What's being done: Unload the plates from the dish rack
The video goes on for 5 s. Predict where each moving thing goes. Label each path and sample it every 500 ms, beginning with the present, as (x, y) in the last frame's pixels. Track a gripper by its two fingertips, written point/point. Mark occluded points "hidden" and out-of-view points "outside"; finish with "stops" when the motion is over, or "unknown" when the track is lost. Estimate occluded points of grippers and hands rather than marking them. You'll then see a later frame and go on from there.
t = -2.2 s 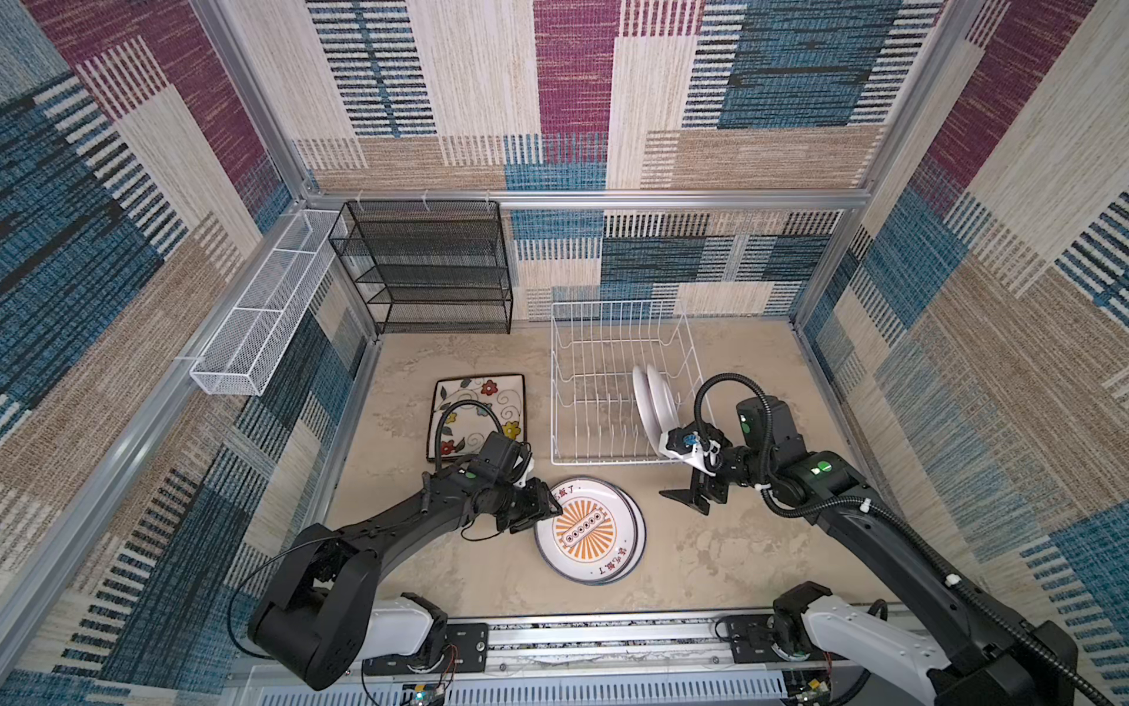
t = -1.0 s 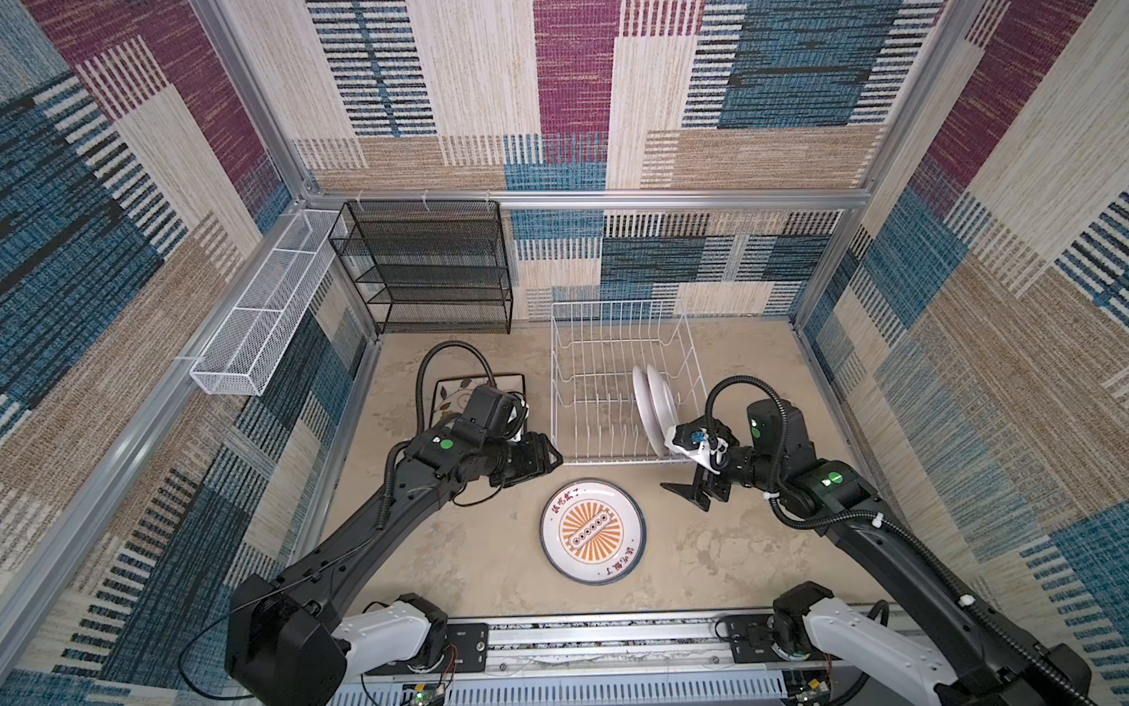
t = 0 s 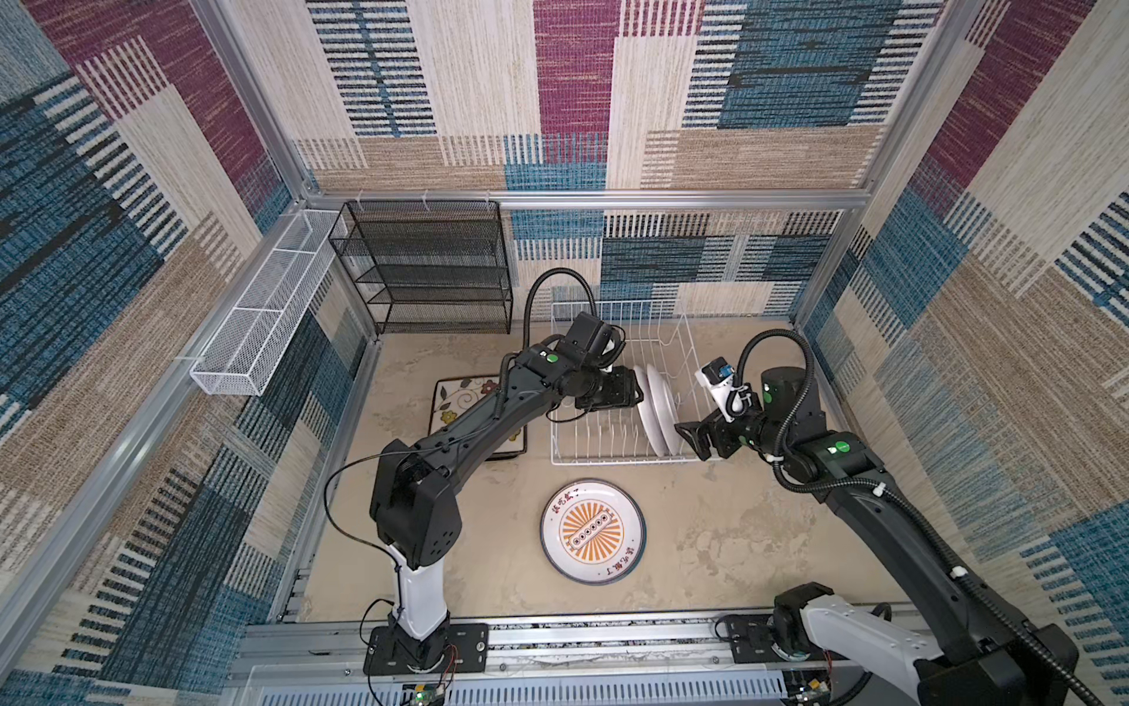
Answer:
white plate with red characters: (647, 411) (649, 411) (651, 411) (654, 411) (654, 409) (648, 403) (643, 398) (637, 392) (628, 384) (608, 374) (582, 352)
robot's left gripper: (618, 401)/(643, 398) (628, 402)/(643, 400) (645, 404)/(650, 403) (654, 402)/(656, 401) (654, 399)/(657, 398) (652, 394)/(655, 393) (650, 388)/(652, 387) (641, 385)/(644, 384) (633, 381)/(635, 380) (612, 375)/(615, 374) (583, 370)/(586, 371)
robot's right gripper: (675, 427)/(711, 398) (674, 421)/(711, 396) (669, 422)/(704, 397) (668, 418)/(704, 394) (669, 412)/(706, 388) (671, 410)/(707, 385) (672, 407)/(709, 383) (672, 404)/(710, 382) (671, 398)/(710, 376) (668, 387)/(706, 371) (658, 361)/(691, 363)

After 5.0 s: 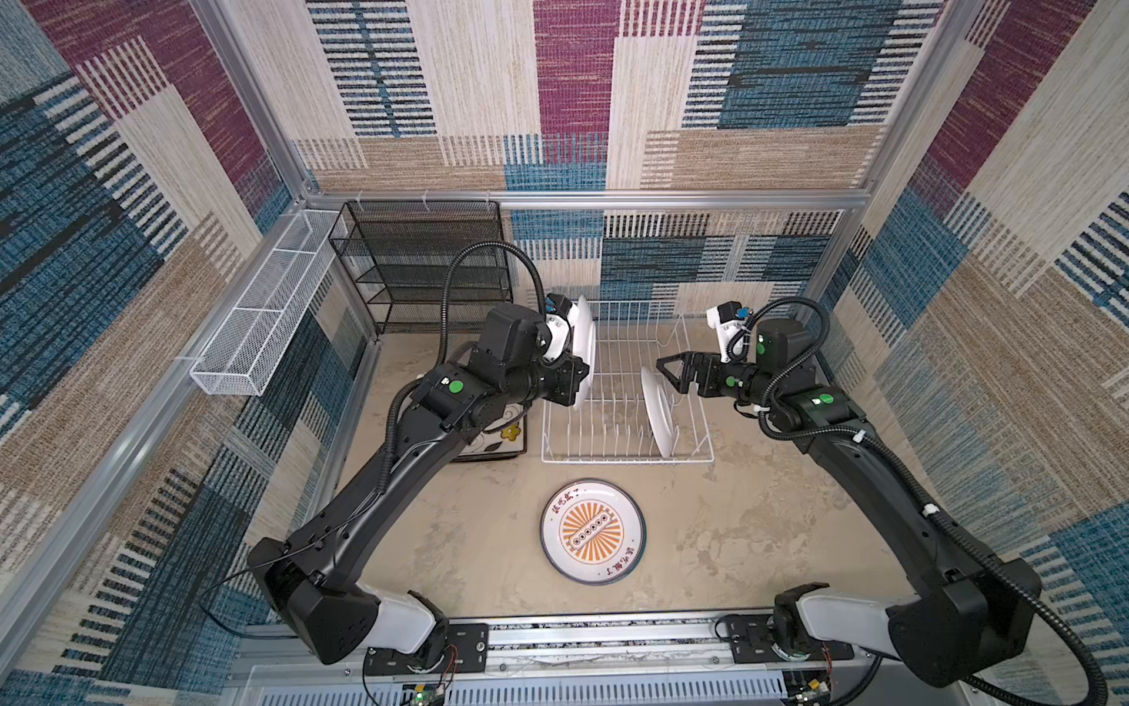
white plate with red characters: (582, 351) (586, 368) (592, 380) (605, 372) (609, 368) (610, 365) (628, 350) (627, 352) (624, 359) (623, 364) (619, 367)
robot's left gripper: (585, 369)/(588, 370) (580, 402)/(582, 405) (585, 410)/(586, 413) (597, 406)/(597, 409) (599, 401)/(599, 404) (595, 385)/(599, 411) (564, 360)/(608, 399) (530, 349)/(569, 348) (580, 360)/(604, 352) (595, 369)/(599, 367) (599, 369)/(601, 368)
robot's right gripper: (658, 363)/(692, 363) (650, 347)/(677, 356) (647, 340)/(670, 351) (639, 352)/(655, 361) (644, 360)/(646, 362) (646, 359)/(648, 360) (667, 341)/(669, 342) (665, 345)/(666, 346) (657, 352)/(658, 353) stops

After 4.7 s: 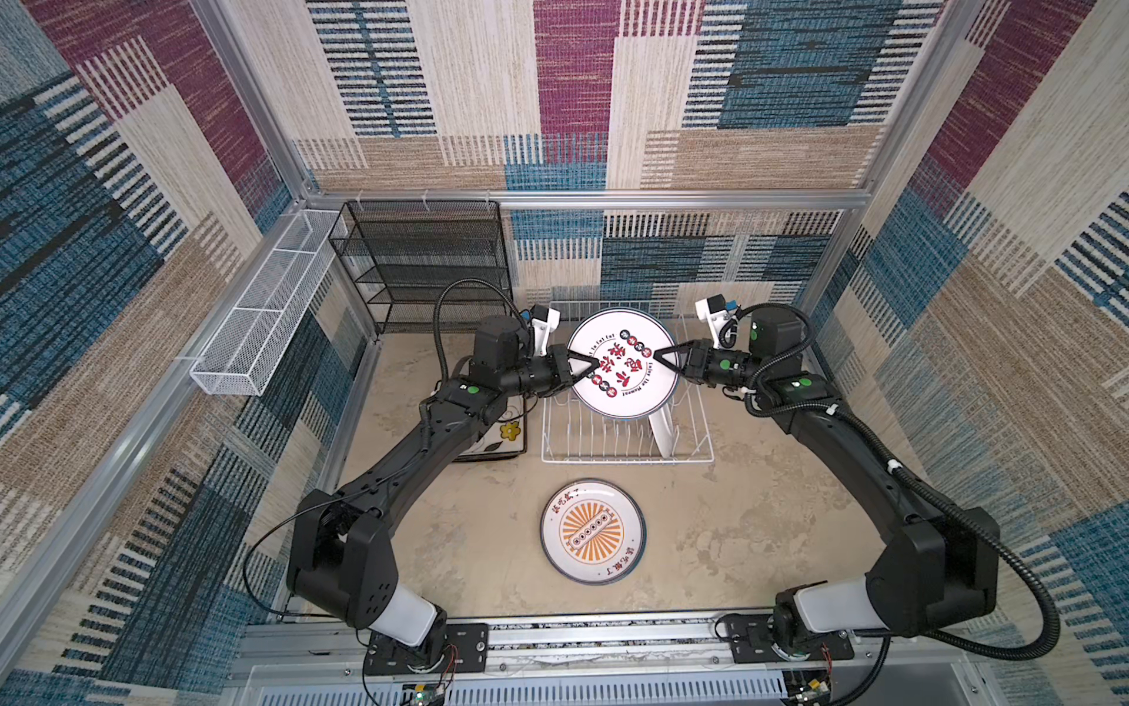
white plate with red characters: (623, 364) (616, 369) (609, 374) (593, 401) (569, 458) (562, 504) (565, 522) (571, 523) stops
robot's left gripper: (598, 367)/(600, 365) (596, 371)/(598, 370) (587, 370)/(590, 369) (563, 396)/(566, 395) (539, 457)/(542, 456) (531, 504)/(535, 503) (538, 520)/(541, 519) (544, 520)/(547, 518) (548, 522)/(551, 520) stops
robot's right gripper: (653, 356)/(654, 357) (649, 352)/(662, 357) (668, 356)/(697, 341) (672, 393)/(702, 351) (666, 434)/(683, 380) (648, 460)/(660, 406) (645, 465)/(656, 413) stops

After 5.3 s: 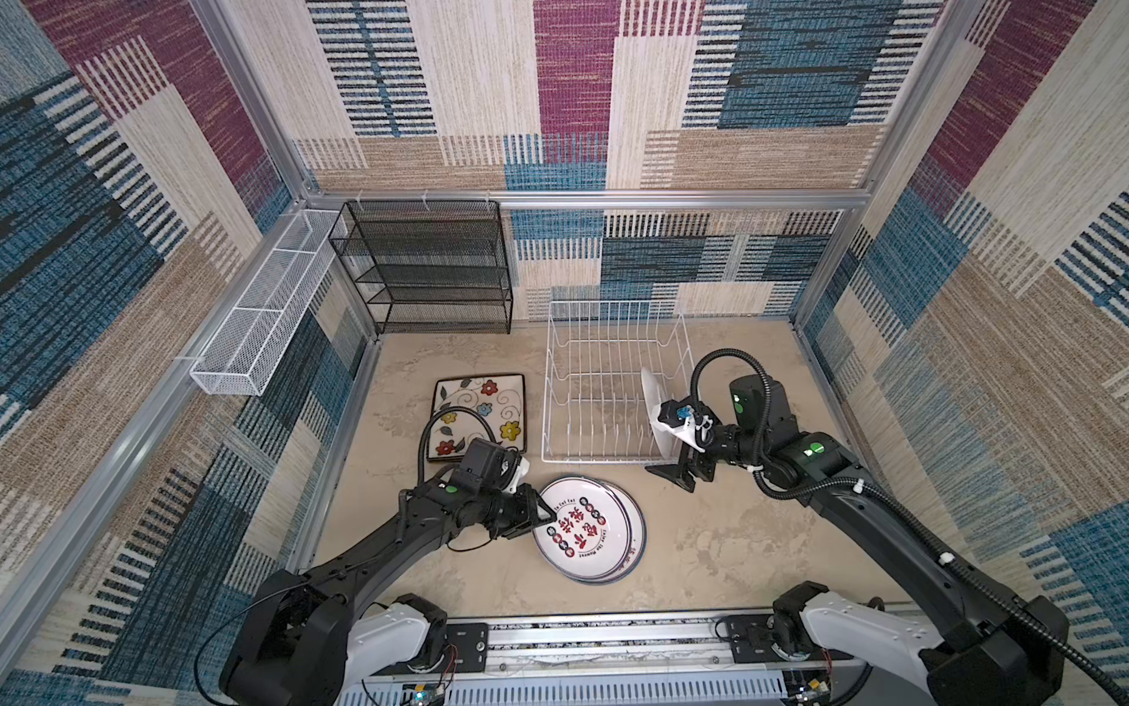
robot's left gripper: (544, 524)/(556, 518) (532, 526)/(553, 517) (531, 523)/(553, 515) (534, 523)/(557, 514) (522, 488)/(553, 481) (524, 425)/(562, 422) (565, 403)/(603, 403) (617, 399)/(650, 397) (650, 403)/(670, 400) (657, 407)/(665, 405) (662, 405)/(665, 404)
robot's right gripper: (646, 468)/(659, 418) (646, 468)/(659, 418) (646, 468)/(659, 418) (647, 468)/(660, 418) (647, 451)/(668, 401) (652, 410)/(688, 372) (682, 394)/(726, 375) (693, 394)/(736, 386) stops

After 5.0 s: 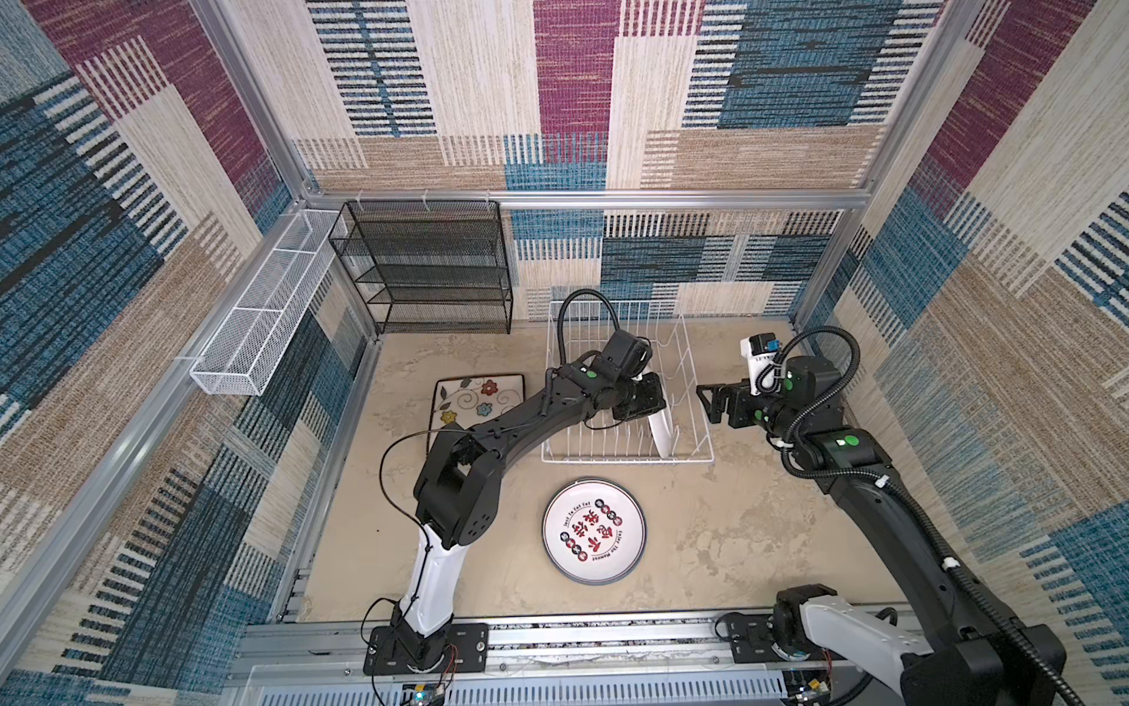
white plate with orange sunburst: (658, 411) (654, 391) (639, 376) (626, 379) (613, 382) (619, 381) (621, 379) (633, 367) (637, 362) (634, 368) (632, 372)
robot's left gripper: (662, 405)/(665, 404) (667, 385)/(670, 384) (631, 366)/(635, 367) (596, 391)/(599, 394) (604, 403)/(606, 407) (620, 406)/(620, 409) (619, 398)/(620, 410) (595, 381)/(619, 423) (542, 367)/(586, 381) (577, 383)/(607, 373) (601, 382)/(611, 377)
robot's right gripper: (699, 388)/(742, 383) (701, 379)/(744, 374) (689, 351)/(724, 356) (672, 334)/(694, 347) (649, 351)/(669, 364) (642, 372)/(653, 379) (646, 372)/(649, 375) (659, 359)/(661, 361) (664, 354)/(666, 357) (660, 359)/(662, 360) (654, 363)/(656, 365)

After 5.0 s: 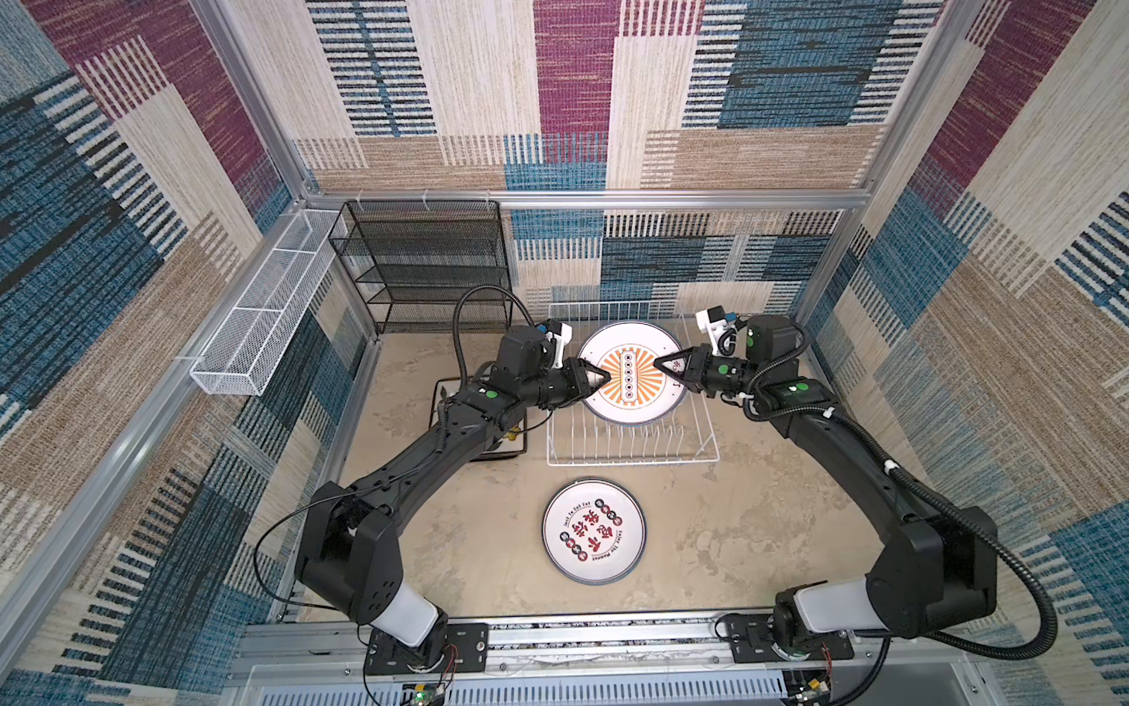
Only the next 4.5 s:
white plate with orange sunburst: (632, 372) (635, 369) (623, 383) (596, 427) (575, 487) (568, 535) (573, 534) (580, 531) stops
robot's left gripper: (601, 382)/(611, 377) (605, 373)/(607, 371) (589, 384)/(592, 382) (561, 425)/(564, 424) (542, 484)/(545, 483) (536, 531)/(538, 529) (543, 532)/(546, 530) (547, 530)/(556, 524) (533, 529)/(555, 516) (534, 526)/(556, 513)
robot's right gripper: (654, 363)/(656, 365) (654, 361)/(659, 367) (662, 344)/(687, 347) (670, 386)/(700, 357) (664, 448)/(682, 396) (658, 470)/(672, 418) (657, 475)/(671, 425) stops

